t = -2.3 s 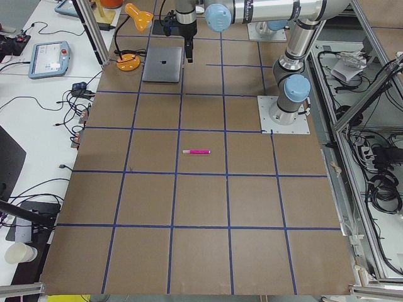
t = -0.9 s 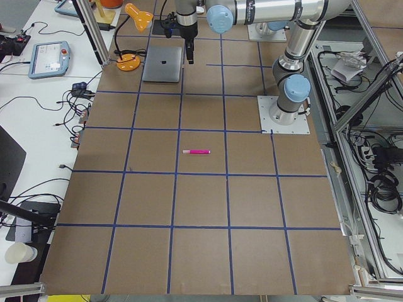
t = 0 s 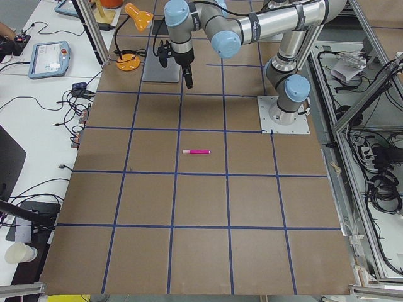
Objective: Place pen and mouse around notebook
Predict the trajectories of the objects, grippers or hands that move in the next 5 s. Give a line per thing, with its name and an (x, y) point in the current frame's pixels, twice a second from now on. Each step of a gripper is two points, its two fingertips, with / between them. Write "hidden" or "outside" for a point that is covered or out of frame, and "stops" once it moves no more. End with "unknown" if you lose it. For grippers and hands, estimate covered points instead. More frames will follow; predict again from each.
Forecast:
pink pen: (196, 152) (196, 152) (196, 152) (196, 152) (196, 152) (196, 152) (196, 152) (196, 152) (196, 151) (194, 144) (185, 124)
white computer mouse: hidden hidden (196, 10) (196, 10) (196, 10) (196, 10) (197, 10) (198, 10) (194, 6) (188, 7) (181, 15)
robot's left gripper: (190, 88)/(187, 73) (188, 113)/(186, 97) (192, 140)/(191, 123) (195, 149)/(196, 133) (196, 153)/(196, 138) (198, 155)/(196, 140) (199, 156)/(197, 141) (196, 156)/(196, 145) (195, 156)/(195, 148) (195, 153)/(195, 150) (182, 141)/(181, 138)
robot's right gripper: outside outside (188, 2)/outside (192, 8)/(193, 0) (192, 12)/(193, 4) (195, 13)/(195, 5) (196, 15)/(196, 7) (197, 14)/(197, 9) (196, 12)/(196, 7) (185, 9)/(185, 4) (172, 25)/(172, 19)

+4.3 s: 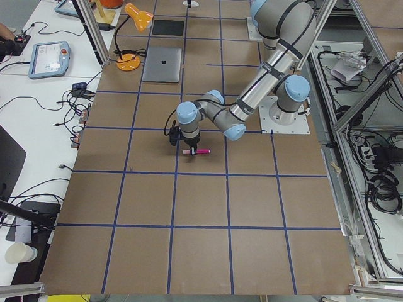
pink pen: (196, 151) (188, 131) (180, 111) (175, 93) (179, 79) (184, 64) (188, 59) (193, 60) (194, 61) stops
white computer mouse: (191, 4) (184, 12) (176, 21) (171, 27) stops
robot's left gripper: (195, 153)/(195, 151) (187, 147)/(187, 145) (175, 122)/(174, 119) (175, 90)/(173, 88) (179, 70)/(177, 69) (186, 61)/(184, 60) (193, 60)/(191, 60) (196, 60)/(194, 60) (197, 62)/(195, 62) (198, 64)/(192, 63) (195, 63)/(182, 60)
robot's right gripper: (190, 9)/(191, 3) (175, 18)/(175, 13) (170, 31)/(171, 25) (169, 31)/(170, 22) (166, 14)/(168, 5) outside outside outside outside stops

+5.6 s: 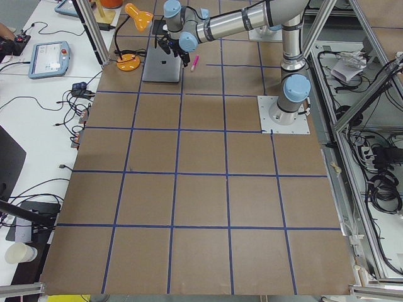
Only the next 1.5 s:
robot's left gripper: (186, 67)/(177, 58) (181, 70)/(177, 59) (179, 68)/(180, 55) (184, 65)/(186, 52)

